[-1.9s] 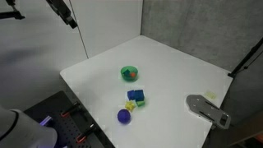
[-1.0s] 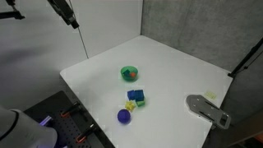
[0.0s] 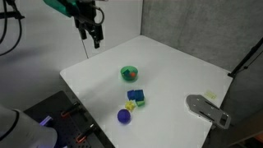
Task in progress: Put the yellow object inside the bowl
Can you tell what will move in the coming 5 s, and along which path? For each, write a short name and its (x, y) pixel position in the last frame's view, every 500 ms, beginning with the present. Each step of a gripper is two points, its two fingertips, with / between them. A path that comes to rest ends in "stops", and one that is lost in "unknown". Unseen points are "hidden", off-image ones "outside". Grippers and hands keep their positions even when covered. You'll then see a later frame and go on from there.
gripper: (96, 49)/(85, 41) (109, 65)/(100, 57) (120, 79)/(111, 70) (120, 81)/(111, 72) (125, 88)/(117, 79) (129, 102)/(120, 93) (133, 109)/(125, 100) (134, 113)/(126, 103) (133, 109)/(126, 100) (133, 107)/(126, 98) (132, 108)/(126, 101)

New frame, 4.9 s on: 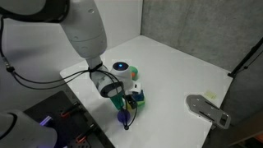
yellow spiky toy: (129, 106) (128, 105) (128, 104) (128, 101) (128, 87) (129, 74) (131, 70) (132, 67) (132, 68) stops
gripper: (133, 108)/(126, 99) (131, 107)/(128, 104) (131, 105)/(131, 104) (128, 100)/(127, 99) (125, 85)/(124, 84) (129, 71)/(128, 71) (134, 66)/(133, 65) (133, 65)/(132, 64) (132, 64)/(132, 63) (134, 66)/(129, 61) (135, 61)/(128, 54)

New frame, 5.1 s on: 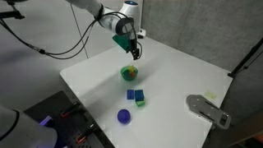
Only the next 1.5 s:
gripper: (134, 60)/(128, 53) (129, 63)/(121, 55) (122, 60)/(112, 52) (114, 45)/(104, 38)

